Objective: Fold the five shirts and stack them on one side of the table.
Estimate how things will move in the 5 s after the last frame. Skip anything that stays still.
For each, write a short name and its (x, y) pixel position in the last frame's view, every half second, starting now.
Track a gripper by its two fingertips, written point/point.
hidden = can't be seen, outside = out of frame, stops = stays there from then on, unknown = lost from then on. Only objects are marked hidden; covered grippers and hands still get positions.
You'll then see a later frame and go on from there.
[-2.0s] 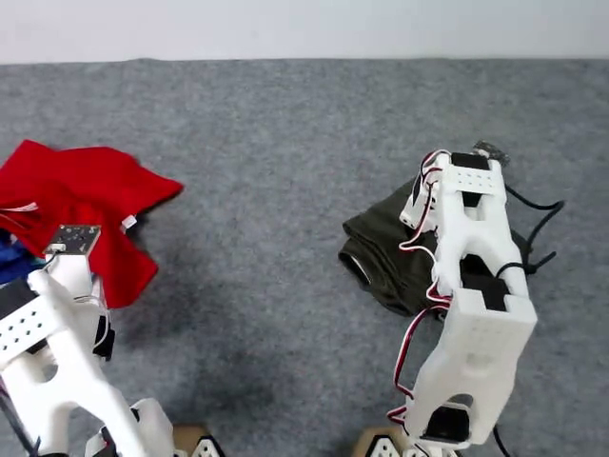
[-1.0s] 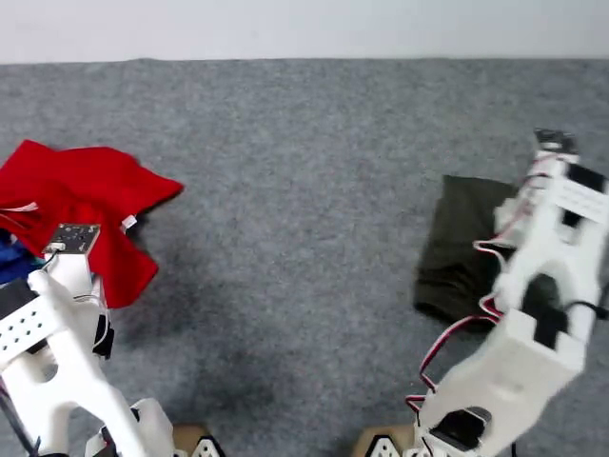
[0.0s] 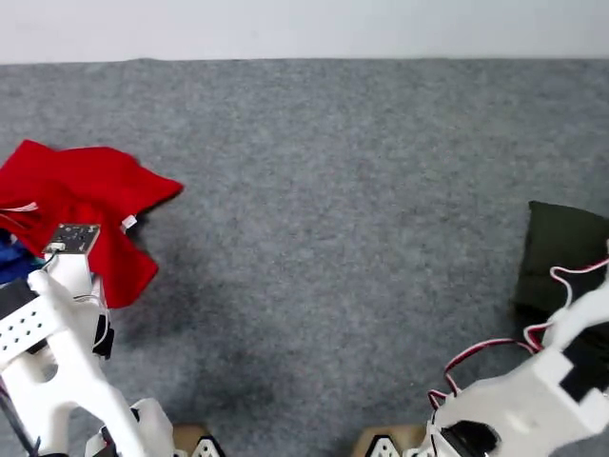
dark green folded shirt: (588, 284) (588, 284) (588, 284) (588, 284) (588, 284) (588, 284) (587, 282) (586, 279) (580, 282) (576, 284) (575, 285)
left gripper: (93, 328)/(103, 330) (93, 328)/(103, 330) (93, 328)/(103, 330) (93, 328)/(103, 330) (93, 328)/(103, 330) (93, 328)/(103, 330) (93, 328)/(103, 330) (93, 328)/(103, 330) (93, 328)/(103, 330) (93, 328)/(103, 330) (63, 300)/(74, 303)
right gripper: (602, 233)/(607, 239) (566, 238)/(592, 250) (526, 253)/(554, 267) (524, 255)/(552, 268) (533, 261)/(559, 272) (526, 267)/(546, 276) (555, 263)/(566, 269) (563, 265)/(570, 268) (536, 268)/(544, 272) (539, 264)/(559, 272) (548, 261)/(569, 271)

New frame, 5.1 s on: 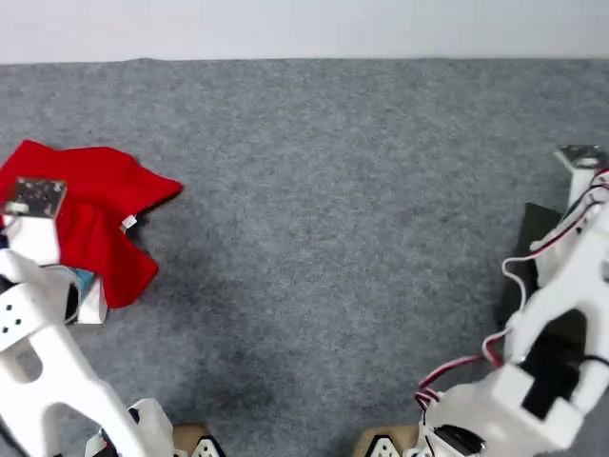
red T-shirt: (81, 211) (81, 211) (81, 211) (107, 206) (150, 196) (194, 187) (246, 213) (213, 245) (206, 257) (208, 261) (209, 263)
left gripper: (55, 293)/(67, 296) (23, 257)/(51, 268) (26, 224)/(61, 236) (64, 200)/(96, 210) (125, 180)/(147, 188) (187, 160)/(198, 167) (221, 190)/(229, 195) (142, 264)/(149, 269) (117, 279)/(137, 302) (152, 251)/(181, 276) (175, 235)/(207, 261)
right gripper: (550, 261)/(571, 270) (503, 323)/(515, 328) (497, 332)/(507, 336) (494, 335)/(504, 339) stops

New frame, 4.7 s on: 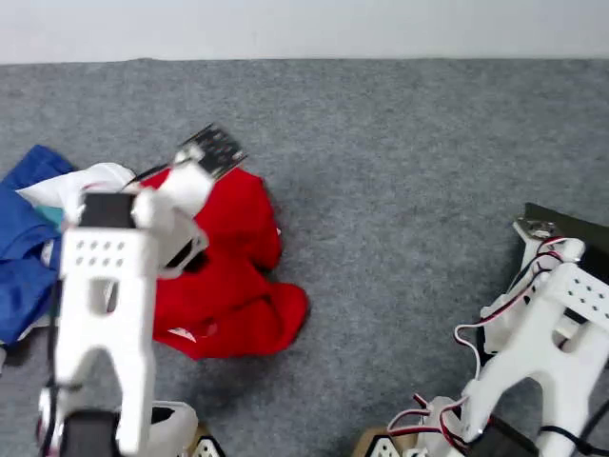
red T-shirt: (209, 263) (209, 263) (209, 263) (209, 263) (209, 263) (205, 263) (195, 263) (191, 264) (200, 267) stops
left gripper: (166, 240)/(198, 266) (181, 231)/(213, 258) (199, 226)/(227, 251) (221, 240)/(232, 251) (207, 243)/(233, 270) (199, 230)/(217, 247) (169, 221)/(179, 230) (147, 247)/(163, 264) (180, 291)/(202, 317) (186, 310)/(208, 336) (192, 320)/(200, 327)
right gripper: (493, 336)/(502, 340) (493, 336)/(502, 340) (493, 336)/(502, 340) (493, 336)/(502, 340) (493, 336)/(502, 340) (479, 333)/(488, 336) (464, 326)/(474, 329) (458, 318)/(467, 321) stops

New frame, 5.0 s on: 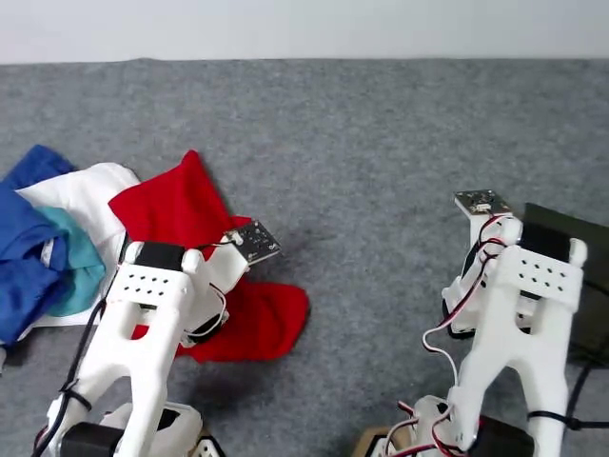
red T-shirt: (200, 267) (195, 267) (171, 286) (170, 306) (171, 309) (171, 309) (171, 309) (171, 309) (167, 293) (182, 241) (233, 171)
left gripper: (192, 320)/(200, 327) (166, 269)/(173, 276) (66, 264)/(74, 267) (50, 300)/(58, 302) (55, 313)/(62, 315) (57, 316)/(65, 318) (57, 316)/(65, 318) (55, 314)/(63, 316) (36, 286)/(44, 288) (10, 204)/(17, 207) (0, 84)/(7, 88)
right gripper: (458, 316)/(467, 319) (458, 316)/(467, 319) (438, 290)/(448, 288) (348, 249)/(361, 239) (264, 259)/(272, 235) (207, 271)/(210, 240) (189, 260)/(191, 239) (194, 232)/(195, 224) (233, 173)/(235, 166) (316, 95)/(321, 89) (433, 38)/(440, 32)

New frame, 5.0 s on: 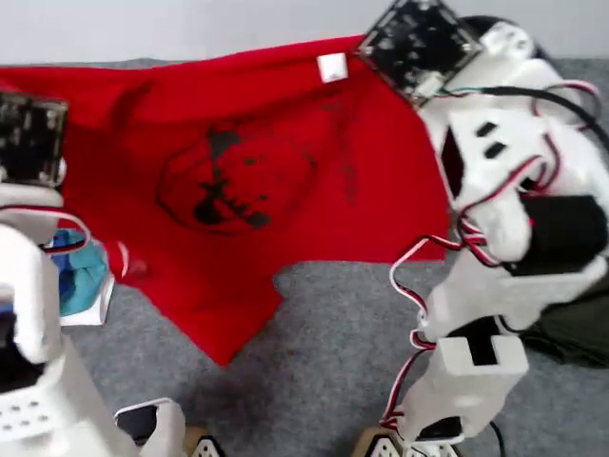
red T-shirt: (233, 171) (238, 169) (243, 173) (242, 214) (241, 269) (258, 258) (266, 247) (263, 243) (262, 265) (262, 285) (262, 293)
left gripper: (0, 84)/(7, 88) (6, 48)/(14, 51) (11, 36)/(20, 38) (7, 112)/(16, 114) (16, 144)/(22, 147) (98, 120)/(105, 123) (147, 100)/(155, 103) (147, 102)/(155, 106) (143, 173)/(151, 178) (144, 257)/(152, 263) (149, 319)/(156, 325)
right gripper: (433, 38)/(440, 32) (473, 73)/(480, 67) (512, 117)/(520, 111) (545, 188)/(551, 180) (537, 208)/(544, 201) (478, 177)/(484, 170) (428, 137)/(434, 131) (398, 132)/(405, 126) (400, 191)/(407, 186) (412, 251)/(419, 246) (422, 283)/(429, 277)

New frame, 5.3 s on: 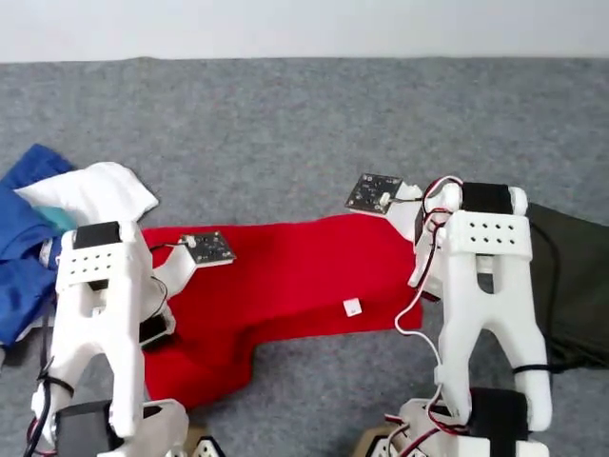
left gripper: (150, 338)/(158, 344) (138, 340)/(165, 361) (134, 336)/(165, 359) (136, 327)/(158, 345) (137, 322)/(151, 335) (117, 323)/(130, 333) (71, 342)/(83, 346) (25, 360)/(36, 358) (29, 367)/(40, 365) stops
right gripper: (423, 288)/(430, 282) (425, 298)/(444, 279) (409, 291)/(430, 271) (389, 278)/(410, 260) (376, 272)/(397, 254) (362, 276)/(381, 257) (328, 282)/(344, 260) (295, 288)/(306, 263) (241, 349)/(246, 322) (206, 382)/(214, 358) (213, 358)/(218, 343)

